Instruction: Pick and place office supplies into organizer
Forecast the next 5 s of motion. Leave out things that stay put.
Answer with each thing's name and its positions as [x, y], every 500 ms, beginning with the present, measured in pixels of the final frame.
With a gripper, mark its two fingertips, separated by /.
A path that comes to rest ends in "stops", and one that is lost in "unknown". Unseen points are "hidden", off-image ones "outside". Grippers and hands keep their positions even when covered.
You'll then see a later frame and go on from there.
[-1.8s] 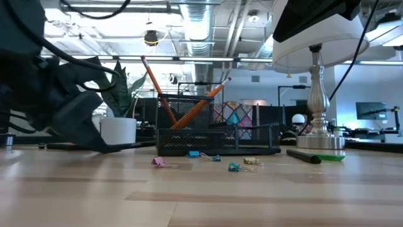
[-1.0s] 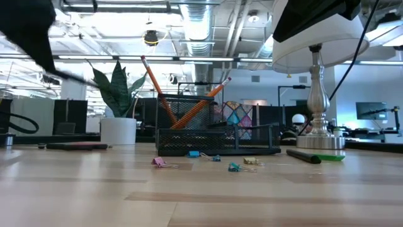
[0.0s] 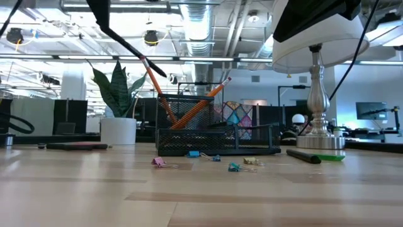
black pen: [135, 52] [154, 57] [164, 69] [164, 78] [170, 85] [174, 83] [174, 84] [173, 99] [176, 110] stops
robot's left gripper: [104, 31]/[104, 31] [125, 36]/[125, 35] [138, 45]/[137, 44] [136, 50]/[136, 49] [149, 58]/[150, 56] [150, 56]/[150, 53] [152, 60]/[153, 57] [159, 62]/[159, 59] [163, 71]/[163, 65] [171, 51]/[172, 46] [184, 1]/outside
robot's right gripper: [277, 39]/[277, 39] [277, 40]/[277, 40] [277, 40]/[277, 40] [273, 35]/[273, 35] [271, 33]/[271, 33] [271, 33]/[271, 33] [271, 33]/[271, 33] [271, 33]/[271, 33] [271, 33]/[271, 33] [299, 44]/[300, 44] [329, 112]/[329, 112]

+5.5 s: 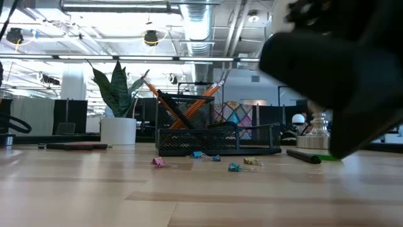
black pen: [303, 156] [303, 156] [303, 156] [303, 156] [303, 156] [303, 156] [299, 156] [297, 156] [310, 157] [326, 158] [327, 161]
robot's right gripper: [334, 153]/[334, 153] [328, 174]/[328, 174] [315, 172]/[315, 172] [314, 166]/[328, 162] [307, 154]/[328, 150] [303, 164]/[321, 161] [305, 176]/[324, 175] [310, 175]/[315, 175] [333, 160]/[337, 159] [337, 151]/[337, 151] [330, 155]/[337, 153]

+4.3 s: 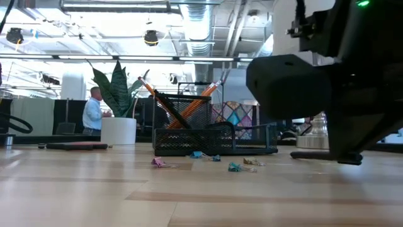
black pen: [326, 156] [327, 160] [327, 162] [328, 162] [328, 162] [325, 162] [304, 133] [260, 81] [207, 28] [207, 43] [207, 58]
robot's right gripper: [337, 154]/[342, 154] [338, 152]/[339, 152] [317, 163]/[338, 157] [316, 155]/[333, 150] [324, 179]/[340, 177] [324, 176]/[328, 176] [317, 142]/[321, 141] [237, 53]/[241, 54] [214, 24]/[217, 25] [219, 25]/[221, 26] [218, 49]/[220, 50]

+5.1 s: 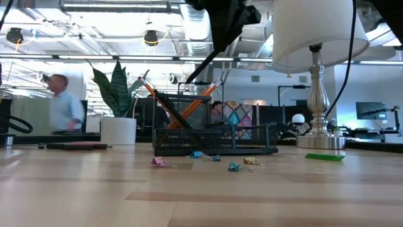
black pen: [207, 61] [205, 64] [203, 66] [205, 80] [200, 95] [195, 109] stops
robot's left gripper: outside outside outside outside outside outside outside outside [87, 1]/outside [61, 83]/[59, 82] [67, 82]/[66, 81]
robot's right gripper: [219, 50]/[221, 51] [218, 54]/[219, 55] [216, 51]/[217, 53] [215, 68]/[216, 70] [215, 77]/[216, 79] [200, 79]/[207, 86] [203, 45]/[210, 55] outside outside outside outside

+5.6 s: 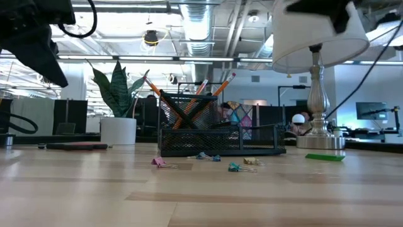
black marker: [70, 147] [70, 147] [70, 147] [70, 147] [70, 147] [70, 147] [72, 148] [78, 148] [86, 148] [93, 148] [97, 148]
red and black pen: [76, 146] [76, 146] [76, 146] [76, 146] [74, 146] [71, 146] [72, 146] [78, 146] [86, 146] [95, 147] [100, 147]
robot's left gripper: [66, 86]/[64, 84] [71, 90]/[67, 89] [75, 128]/[71, 133] [86, 136]/[85, 144] [85, 151]/[91, 156] [90, 152]/[95, 152] [95, 156]/[100, 156] [95, 156]/[101, 157] [102, 156]/[103, 156] [124, 137]/[124, 137] [113, 146]/[115, 147]
robot's right gripper: outside/[286, 8] [328, 30]/[326, 41] [329, 49]/[326, 59] stops

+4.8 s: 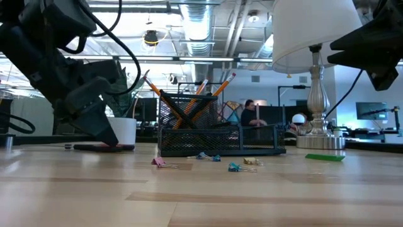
black marker: [98, 148] [96, 148] [95, 148] [97, 147] [101, 147] [105, 147] [105, 147] [101, 147] [101, 147] [107, 147] [111, 147]
red and black pen: [101, 147] [99, 147] [98, 147] [99, 146] [103, 146] [107, 146] [108, 146] [105, 146] [105, 146] [109, 146] [113, 146]
robot's left gripper: [115, 146]/[115, 146] [111, 147]/[114, 149] [122, 124]/[125, 127] [123, 139]/[125, 143] [127, 141]/[129, 146] [130, 154]/[134, 159] [134, 153]/[136, 154] [127, 133]/[130, 136] [117, 141]/[122, 146] [114, 152]/[121, 157] [118, 158]/[120, 159]

